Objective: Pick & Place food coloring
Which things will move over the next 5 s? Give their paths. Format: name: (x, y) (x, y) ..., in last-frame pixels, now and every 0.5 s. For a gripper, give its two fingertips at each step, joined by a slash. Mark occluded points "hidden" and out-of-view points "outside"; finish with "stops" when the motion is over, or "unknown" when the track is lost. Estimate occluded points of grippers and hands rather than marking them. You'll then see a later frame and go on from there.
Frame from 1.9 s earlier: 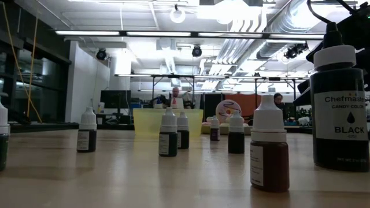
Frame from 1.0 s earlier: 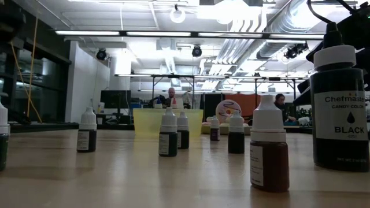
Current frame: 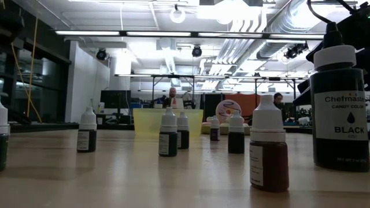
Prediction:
large dark food coloring bottle: hidden hidden (8, 58) (101, 17) (152, 16) (173, 47) (185, 85) (186, 99) (188, 113) (187, 116) (187, 116)
left gripper: outside outside (1, 20)/(21, 22) outside (159, 10)/(169, 9) (167, 35)/(177, 34) (181, 76)/(191, 76) (182, 88)/(192, 88) (184, 101)/(193, 101) (183, 106)/(192, 106) (184, 107)/(193, 108)

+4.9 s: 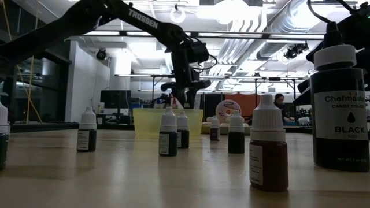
left gripper: (184, 107)/(193, 107) (183, 106)/(193, 108) (183, 80)/(191, 80) (180, 53)/(187, 51) (171, 35)/(174, 33) (166, 22)/(169, 20) (178, 47)/(181, 46) (193, 83)/(197, 82) (206, 105)/(211, 103) (212, 120)/(217, 116) (214, 121)/(219, 120)

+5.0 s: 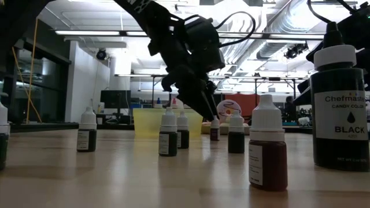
small purple food coloring bottle: (215, 129) (215, 129) (215, 129) (215, 129) (215, 129) (215, 129) (214, 120) (203, 77) (179, 69) (168, 97) hidden
left gripper: (214, 121)/(219, 120) (214, 123)/(220, 121) (214, 123)/(220, 121) (213, 130)/(219, 125) (216, 130)/(221, 127) (217, 129)/(221, 127) (215, 119)/(218, 117) (203, 75)/(208, 73) (177, 68)/(183, 66) (166, 94)/(172, 93) (163, 108)/(169, 107)

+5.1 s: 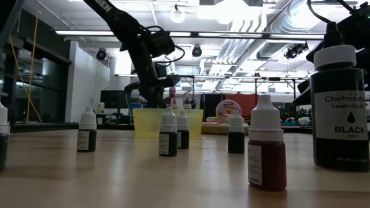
left gripper: (162, 111)/(168, 110) (160, 120)/(166, 120) (159, 123)/(166, 123) (157, 121)/(169, 120) (163, 103)/(173, 102) (177, 79)/(184, 78) (190, 54)/(195, 53) (206, 50)/(209, 48) (225, 76)/(229, 73) (240, 91)/(244, 88) (261, 101)/(266, 98)

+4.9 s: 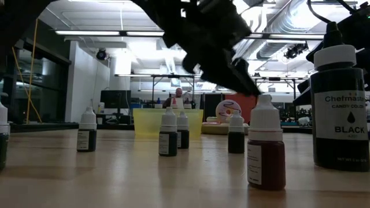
small green food coloring bottle: hidden hidden hidden hidden hidden hidden hidden hidden hidden (260, 94) (218, 78)
left gripper: (258, 99)/(262, 96) (273, 110)/(278, 106) (274, 125)/(279, 119) (275, 129)/(281, 123) (275, 130)/(279, 124) (268, 134)/(273, 129) (272, 133)/(276, 130) (272, 133)/(276, 130) (272, 128)/(276, 126) (262, 95)/(267, 92) (219, 79)/(226, 77)

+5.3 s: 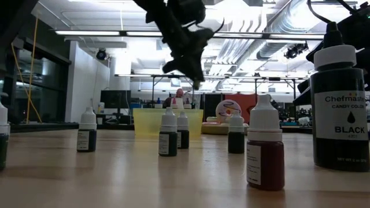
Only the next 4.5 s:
small green food coloring bottle: (197, 80) (183, 103) hidden hidden hidden hidden hidden hidden hidden hidden
left gripper: (197, 81)/(204, 81) (182, 106)/(188, 105) (179, 112)/(186, 112) (177, 118)/(184, 118) (175, 125)/(182, 124) (174, 125)/(182, 124) (173, 125)/(183, 124) (171, 124)/(185, 123) (172, 91)/(183, 91) (161, 56)/(170, 55)

